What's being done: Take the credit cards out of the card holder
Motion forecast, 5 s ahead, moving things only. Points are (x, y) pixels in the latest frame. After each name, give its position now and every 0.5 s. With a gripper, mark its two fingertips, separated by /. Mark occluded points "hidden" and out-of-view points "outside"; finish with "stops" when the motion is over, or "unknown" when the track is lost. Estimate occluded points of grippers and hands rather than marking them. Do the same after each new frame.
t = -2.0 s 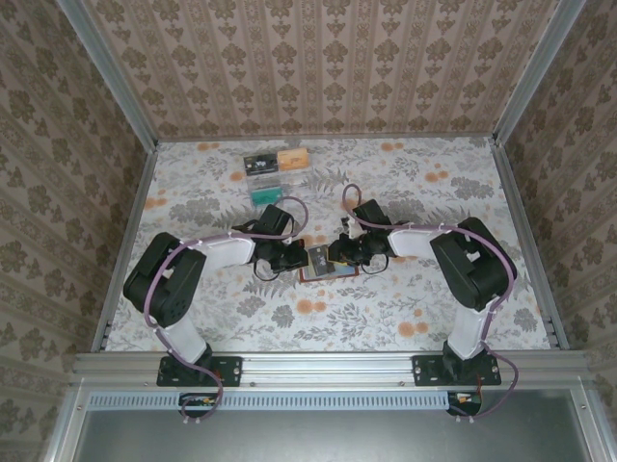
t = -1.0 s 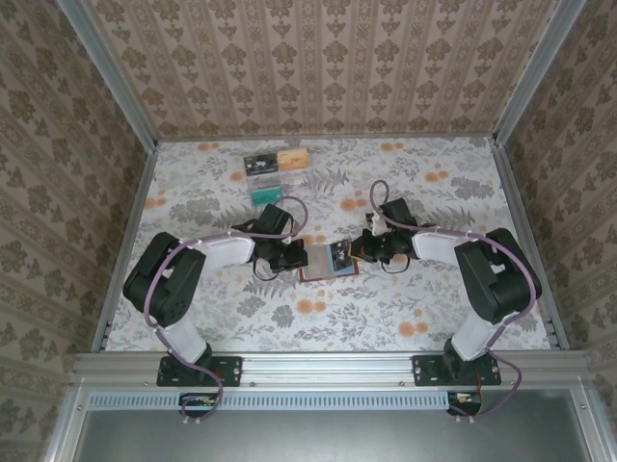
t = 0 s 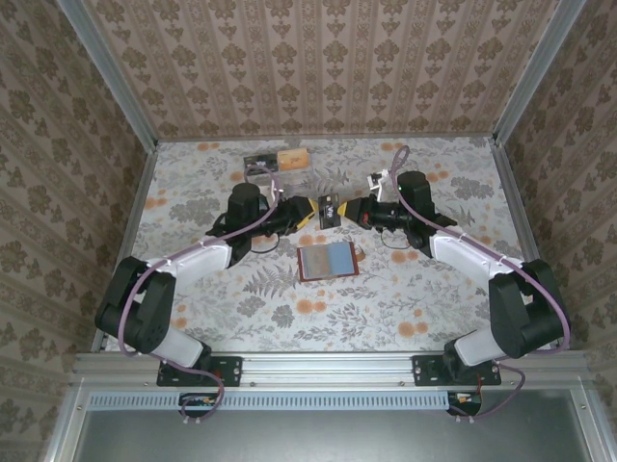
black credit card: (329, 211) (320, 206) (311, 201) (287, 185) (267, 171) hidden hidden hidden hidden (262, 162) (261, 161)
robot's left gripper: (313, 214)/(317, 208) (319, 211)/(321, 208) (316, 213)/(316, 213) (274, 191)/(274, 191) (259, 182)/(259, 182) (256, 166)/(256, 166) (258, 164)/(258, 164) (259, 164)/(259, 164) (256, 156)/(258, 164) (254, 144)/(258, 154) (225, 109)/(256, 131)
robot's right gripper: (339, 211)/(340, 211) (338, 208)/(338, 208) (335, 209)/(346, 219) (345, 213)/(362, 221) (351, 217)/(371, 223) (353, 217)/(373, 224) (352, 218)/(373, 225) (351, 217)/(373, 225) (350, 218)/(372, 226) (350, 215)/(371, 224) (346, 213)/(369, 220)

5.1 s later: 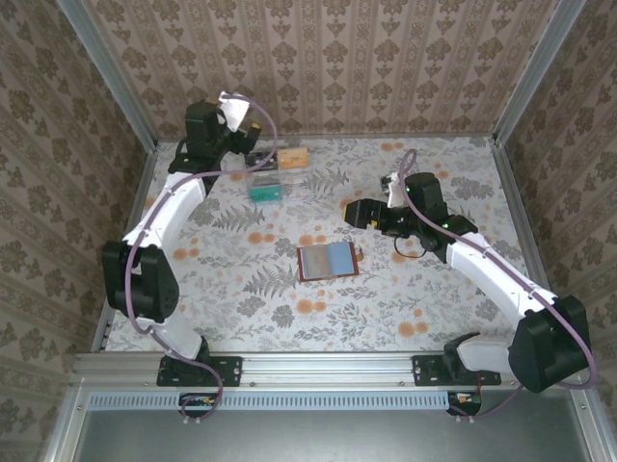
robot's left gripper: (217, 108)/(251, 126) (195, 165)/(226, 158) (248, 220)/(264, 211) (288, 252)/(300, 246) (304, 258)/(313, 254) (306, 263)/(316, 259) (310, 263)/(323, 257) (320, 257)/(335, 251) (335, 259)/(348, 253) (317, 252)/(325, 249) (308, 263)/(308, 263)
robot's right gripper: (344, 214)/(367, 220) (324, 227)/(350, 229) (335, 244)/(347, 244) (346, 257)/(351, 257) (350, 264)/(351, 264) (350, 264)/(351, 264) (350, 264)/(351, 264) (350, 263)/(351, 263) (361, 252)/(363, 253) (349, 252)/(354, 252) (331, 256)/(335, 257)

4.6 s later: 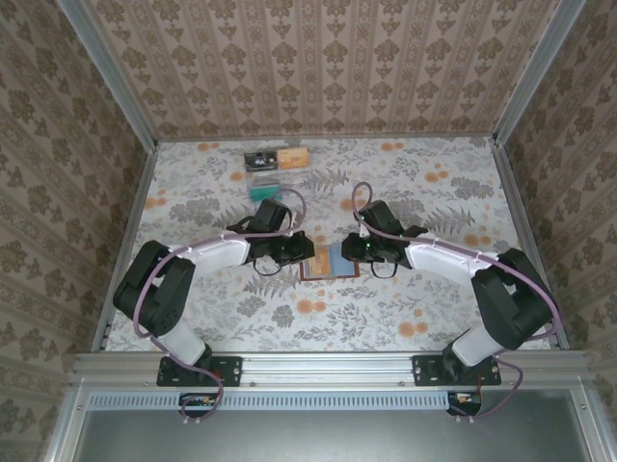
orange credit card: (319, 260) (318, 260) (319, 260) (324, 259) (326, 258) (334, 256) (345, 243) (335, 220) (329, 213) (326, 212) (323, 213)
robot's left gripper: (313, 255)/(314, 254) (308, 264)/(308, 264) (308, 265)/(308, 265) (307, 265)/(308, 265) (308, 265)/(308, 265) (307, 265)/(307, 265) (300, 254)/(311, 250) (314, 220)/(320, 215) (319, 216)/(322, 212) (320, 211)/(320, 211) (299, 205)/(299, 205)
robot's right gripper: (344, 251)/(348, 252) (328, 256)/(333, 257) (326, 261)/(330, 262) (334, 260)/(335, 260) (330, 258)/(334, 260) (342, 256)/(343, 256) (351, 243)/(352, 243) (343, 221)/(343, 221) (338, 213)/(338, 214) (336, 211)/(341, 215) (339, 212)/(358, 222)

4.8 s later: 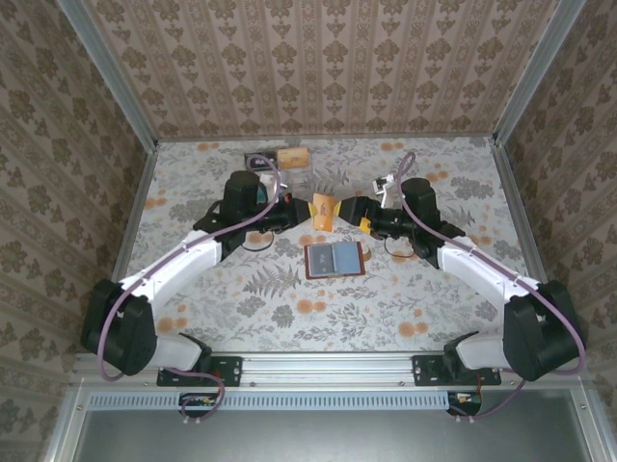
orange credit card: (323, 213) hidden hidden hidden hidden hidden hidden hidden (293, 143) stops
robot's left gripper: (314, 212)/(314, 212) (272, 196)/(272, 197) (262, 166)/(262, 166) (279, 157)/(279, 157) (288, 161)/(288, 161) (292, 158)/(292, 158) (298, 155)/(298, 155) (298, 156)/(298, 156) (292, 150)/(292, 150) (292, 151)/(292, 151) (292, 145)/(293, 145)
robot's right gripper: (335, 210)/(351, 221) (344, 210)/(364, 220) (353, 207)/(374, 217) (361, 205)/(382, 216) stops

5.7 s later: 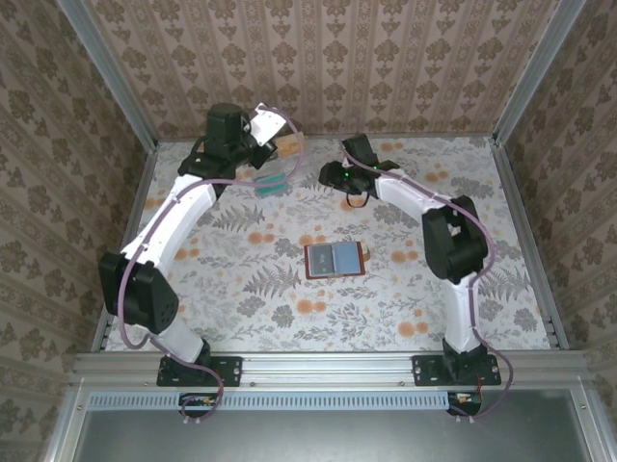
black credit card: hidden hidden hidden (264, 179) (271, 207) (271, 206) (271, 205) (271, 205) (263, 213) (249, 226) (241, 234)
orange credit card: (288, 145) (290, 144) (289, 146) (284, 158) (284, 181) (284, 181) (284, 181) (284, 181) (280, 189) (274, 203) (270, 213)
clear acrylic stand with cards: (280, 164) (280, 164) (280, 166) (284, 181) (291, 207) (291, 206) (291, 205) (291, 205) (284, 214) (271, 230) (264, 238)
robot's left gripper: (269, 132)/(269, 132) (265, 141)/(265, 141) (267, 144)/(267, 144) (266, 147)/(266, 147) (265, 149)/(265, 149) (264, 153)/(264, 153) (261, 156)/(261, 156) (260, 159)/(260, 159) (258, 161)/(258, 161) (257, 163)/(257, 163) (256, 183)/(256, 183)
robot's right gripper: (324, 178)/(337, 183) (314, 170)/(325, 176) (313, 173)/(322, 178) (315, 179)/(319, 181) (317, 192)/(322, 194) (314, 203)/(325, 207) (313, 200)/(325, 203) (308, 185)/(319, 184) (305, 189)/(314, 188) (297, 218)/(306, 216) (298, 221)/(313, 219)

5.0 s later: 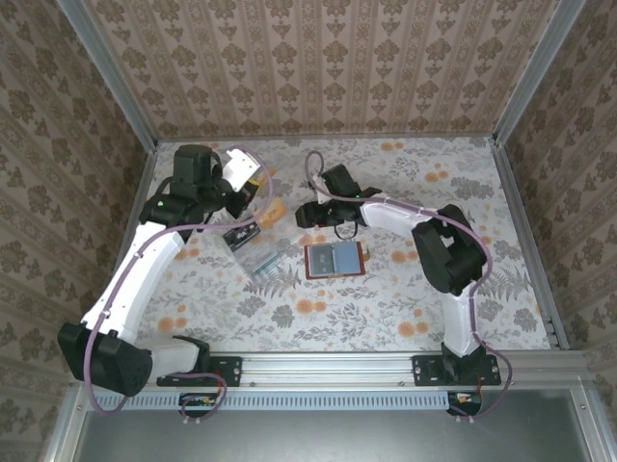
robot's left gripper: (256, 183)/(256, 184) (267, 200)/(267, 200) (270, 204)/(270, 204) (267, 208)/(267, 208) (265, 203)/(270, 209) (253, 181)/(274, 200) (223, 154)/(257, 162) (253, 204)/(280, 202) (298, 240)/(319, 241) (311, 257)/(315, 257) (310, 262)/(316, 261)
robot's right gripper: (299, 220)/(313, 219) (324, 198)/(346, 199) (335, 199)/(364, 202) (335, 199)/(364, 203) (335, 200)/(364, 204) (336, 202)/(364, 207) (341, 209)/(371, 213) (353, 237)/(380, 238) (360, 257)/(375, 257) (342, 261)/(347, 261) (349, 260)/(350, 260)

